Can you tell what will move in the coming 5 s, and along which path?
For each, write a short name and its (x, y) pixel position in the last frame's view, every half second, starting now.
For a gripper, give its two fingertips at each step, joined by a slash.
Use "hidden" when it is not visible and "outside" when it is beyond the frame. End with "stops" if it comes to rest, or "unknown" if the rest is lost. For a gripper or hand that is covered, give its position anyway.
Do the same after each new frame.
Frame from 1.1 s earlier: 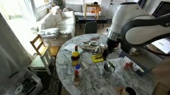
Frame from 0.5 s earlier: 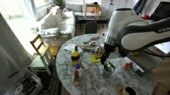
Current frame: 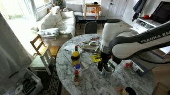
silver metal cup: (108, 70) (108, 70) (106, 70) (106, 63) (97, 50) (88, 53) (83, 57) (83, 59) stops
gripper: (106, 64)/(101, 70) (104, 68)/(102, 71) (104, 68)/(104, 68) (105, 61)/(105, 62) (98, 48)/(98, 48) (86, 51)/(86, 51) (84, 58)/(84, 59) stops

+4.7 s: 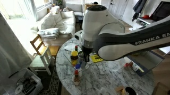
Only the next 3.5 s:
silver metal cup: (82, 60) (82, 60) (83, 64) stops
gripper: (85, 59)/(85, 60) (85, 60)/(85, 60) (87, 57)/(86, 59) (87, 46)/(84, 51) (88, 45)/(84, 50) (96, 44)/(92, 49) (97, 43)/(94, 48) (97, 43)/(94, 48)

